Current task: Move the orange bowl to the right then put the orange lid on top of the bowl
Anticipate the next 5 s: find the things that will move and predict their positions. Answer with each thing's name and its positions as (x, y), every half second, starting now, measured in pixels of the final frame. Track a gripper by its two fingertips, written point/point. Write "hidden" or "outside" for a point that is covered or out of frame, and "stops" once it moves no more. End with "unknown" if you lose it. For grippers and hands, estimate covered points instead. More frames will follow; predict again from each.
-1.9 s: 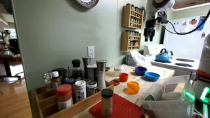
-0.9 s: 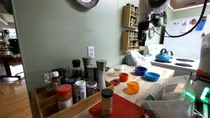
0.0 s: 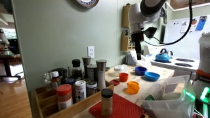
orange bowl: (133, 89) (133, 89) (133, 89) (133, 89) (133, 89) (132, 83) (136, 75) (136, 74) (133, 76) stops
gripper: (139, 60)/(139, 60) (135, 70)/(135, 72) (135, 77)/(135, 82) (134, 81)/(134, 86) (133, 84)/(133, 86) (131, 79)/(131, 80) (137, 70)/(137, 70) (139, 70)/(139, 71) (135, 74)/(135, 74) (137, 74)/(136, 74) (135, 70)/(131, 72)

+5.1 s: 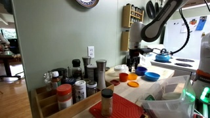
orange lid: (133, 84) (133, 84) (133, 84) (133, 84) (133, 84) (133, 84) (133, 84) (134, 83) (136, 80) (136, 76) (136, 73)
gripper: (135, 69)/(130, 72) (137, 75)/(133, 78) (141, 80)/(137, 85) (139, 81)/(134, 86) (136, 82)/(130, 86) (135, 83)/(130, 86) (135, 82)/(129, 85) (135, 81)/(130, 85) (139, 78)/(134, 82) (139, 73)/(134, 76) (139, 71)/(133, 74)

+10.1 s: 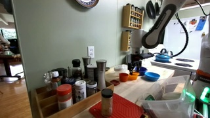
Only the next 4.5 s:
gripper: (137, 72)/(131, 75) (136, 72)/(131, 75) (136, 73)/(131, 75) (136, 73)/(130, 76) (136, 74)/(130, 76) (136, 74)/(130, 76) (136, 73)/(130, 76) (136, 72)/(129, 75) (136, 69)/(129, 72) (139, 56)/(133, 59)

